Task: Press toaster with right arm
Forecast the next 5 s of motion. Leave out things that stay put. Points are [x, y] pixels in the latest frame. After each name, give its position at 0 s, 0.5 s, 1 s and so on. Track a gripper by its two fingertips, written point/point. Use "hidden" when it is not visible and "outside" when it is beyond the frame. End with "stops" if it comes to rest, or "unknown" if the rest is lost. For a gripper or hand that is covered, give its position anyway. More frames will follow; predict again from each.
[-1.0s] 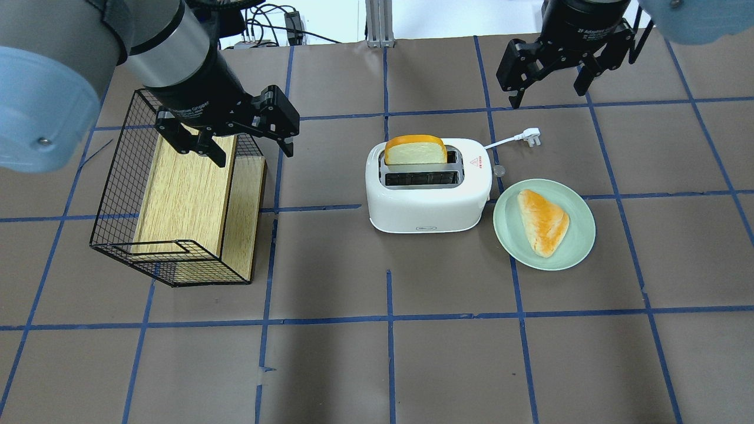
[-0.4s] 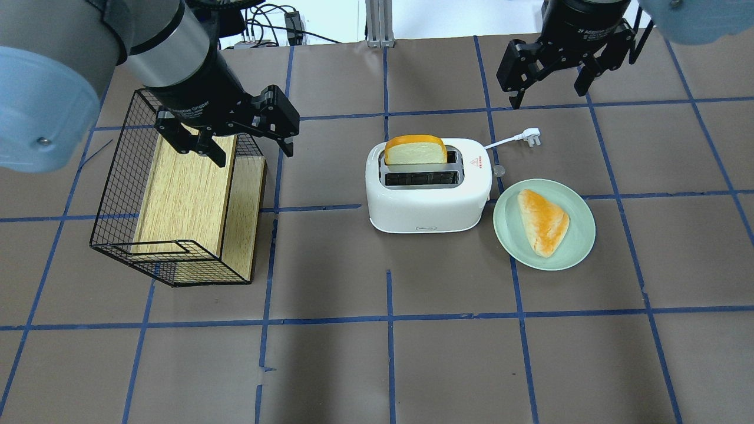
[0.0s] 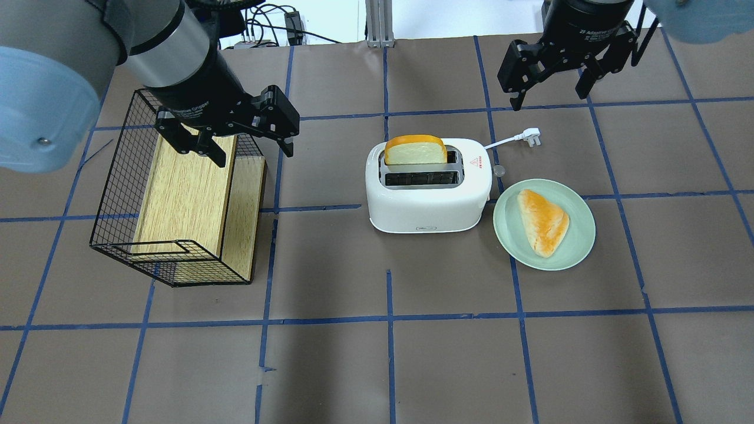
right gripper: [516, 108]/[581, 97] [517, 114]/[583, 106] [526, 116]/[572, 111] [537, 122]/[545, 120] [521, 139]/[534, 138] [513, 162]/[526, 163] [510, 171]/[523, 172] [506, 173]/[519, 175] [503, 176]/[516, 177] [501, 180]/[514, 182] [499, 184]/[512, 186]

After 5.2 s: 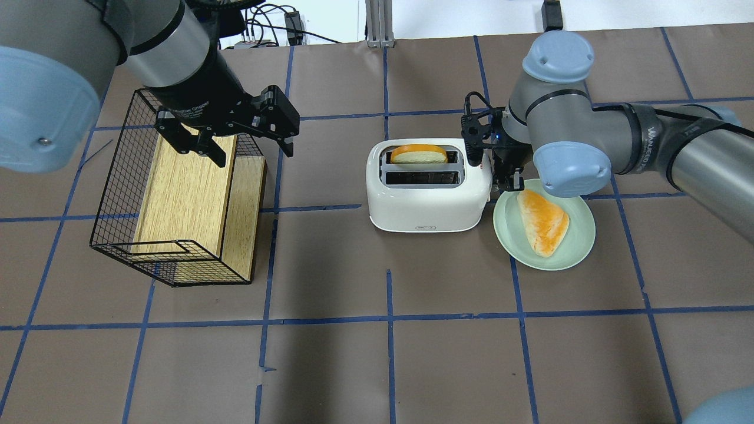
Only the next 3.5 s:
right gripper: [498, 186]/[511, 188] [501, 180]/[514, 183] [504, 175]/[517, 177] [509, 155]/[520, 158] [516, 130]/[523, 135] [524, 129]/[531, 132] [528, 134]/[546, 133] [523, 135]/[564, 132]

